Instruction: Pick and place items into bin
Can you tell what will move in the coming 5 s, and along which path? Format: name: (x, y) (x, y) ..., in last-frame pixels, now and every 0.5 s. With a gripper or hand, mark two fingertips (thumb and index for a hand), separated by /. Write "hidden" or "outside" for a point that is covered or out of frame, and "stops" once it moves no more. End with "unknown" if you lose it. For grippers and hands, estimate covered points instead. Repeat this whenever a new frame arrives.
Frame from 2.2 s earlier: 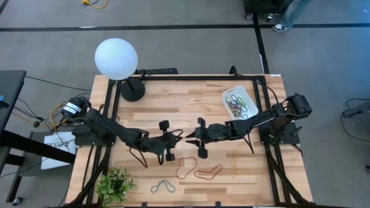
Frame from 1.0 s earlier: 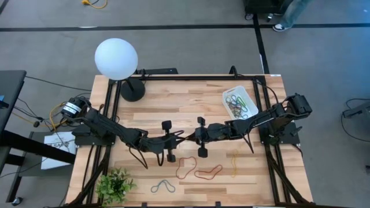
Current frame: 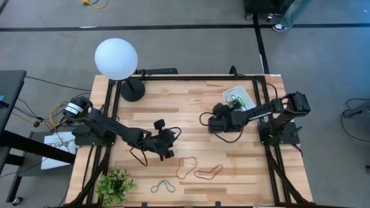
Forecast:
clear plastic bin: (240, 105) (240, 104) (239, 104) (236, 105) (233, 107) stops
human hand: outside outside outside outside outside outside outside outside outside (317, 25)/(312, 27) (331, 73)/(324, 75)
robot's left gripper: (176, 134)/(177, 137) (178, 134)/(179, 138) (178, 136)/(180, 140) (178, 136)/(180, 140) (178, 136)/(180, 140) (178, 136)/(180, 140) (178, 136)/(179, 140) (179, 136)/(180, 140) (182, 135)/(183, 139) stops
robot's right gripper: (220, 105)/(220, 105) (242, 101)/(242, 101) (246, 103)/(246, 103) (239, 106)/(242, 104) (238, 113)/(242, 110) (230, 108)/(233, 106) (217, 144)/(219, 140) (232, 162)/(235, 159) (233, 158)/(236, 156) stops

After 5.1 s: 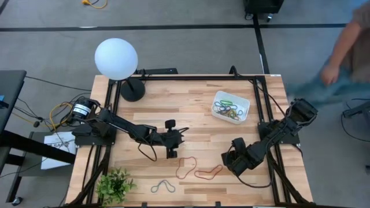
yellow rubber band: hidden (231, 159) (228, 153) hidden hidden hidden (225, 104) stops
robot's left gripper: (183, 136)/(184, 140) (183, 136)/(184, 140) (183, 136)/(184, 140) (183, 136)/(184, 140) (183, 136)/(184, 140) (183, 136)/(184, 140) (183, 136)/(184, 140) (183, 150)/(182, 154) (182, 157)/(181, 161) (184, 155)/(184, 159) (182, 155)/(182, 156)
robot's right gripper: (232, 154)/(236, 153) (229, 150)/(230, 150) (223, 135)/(223, 135) (223, 110)/(223, 110) (232, 98)/(232, 98) (232, 103)/(233, 103) (221, 108)/(223, 107) (205, 138)/(206, 136) (207, 161)/(208, 158) (205, 155)/(206, 152) (202, 148)/(203, 145)

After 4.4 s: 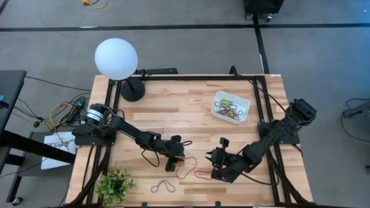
red rubber band: (186, 167) (185, 162) (184, 156) (183, 153) (183, 152) (183, 152) (184, 151) (185, 150) (197, 133) (203, 114) hidden
robot's left gripper: (184, 157)/(183, 160) (183, 155)/(182, 157) (182, 146)/(182, 146) (183, 143)/(183, 143) (183, 143)/(183, 143) (184, 143)/(184, 143) (185, 145)/(185, 145) (184, 143)/(184, 144) stops
robot's right gripper: (205, 157)/(206, 153) (203, 149)/(203, 146) (200, 142)/(201, 139) (187, 144)/(188, 141) (185, 144)/(186, 141) (185, 146)/(186, 143) (185, 146)/(186, 143) (185, 145)/(185, 144) (201, 114)/(202, 114) (214, 100)/(214, 100) (232, 103)/(232, 103)

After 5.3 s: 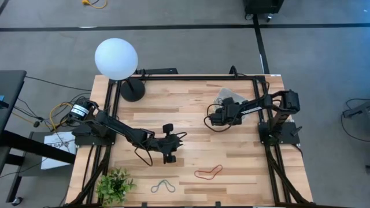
robot's right gripper: (233, 104)/(235, 104) (228, 105)/(232, 103) (214, 116)/(218, 113) (213, 166)/(214, 161) (215, 169)/(215, 165) (215, 170)/(216, 166) (215, 170)/(215, 168) (215, 166)/(215, 166) (223, 131)/(223, 131) (229, 101)/(229, 101) (243, 100)/(243, 100)

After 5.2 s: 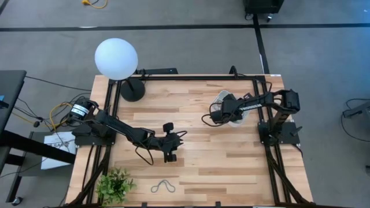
robot's left gripper: (183, 141)/(183, 143) (183, 140)/(183, 142) (177, 140)/(177, 142) (164, 164)/(163, 166) (161, 174)/(160, 176) (162, 179)/(161, 181) (161, 182)/(161, 184) (162, 178)/(161, 184) (161, 179)/(160, 183) (161, 177)/(161, 177) (178, 146)/(178, 146)
robot's right gripper: (242, 101)/(242, 101) (237, 107)/(239, 106) (221, 124)/(223, 122) (222, 152)/(222, 149) (212, 177)/(211, 173) (207, 155)/(207, 152) (208, 159)/(207, 157) (208, 161)/(207, 159) (208, 161)/(207, 159) (208, 161)/(207, 159) (210, 165)/(209, 163)

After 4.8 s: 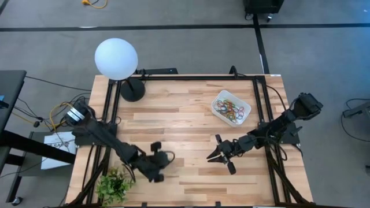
robot's left gripper: (170, 163)/(170, 163) (196, 125)/(196, 125) (220, 106)/(220, 106) (230, 103)/(230, 104) (225, 101)/(226, 106) (208, 90)/(209, 95) (147, 87)/(149, 92) (140, 108)/(142, 112) (147, 144)/(145, 149) (133, 146)/(129, 151) (129, 142)/(125, 148)
robot's right gripper: (208, 161)/(207, 159) (212, 167)/(211, 165) (212, 167)/(212, 165) (213, 166)/(213, 164) (214, 165)/(213, 163) (212, 162)/(212, 160) (207, 153)/(207, 152) (209, 151)/(208, 149) (219, 146)/(218, 144) (234, 138)/(232, 136) (245, 145)/(243, 143)

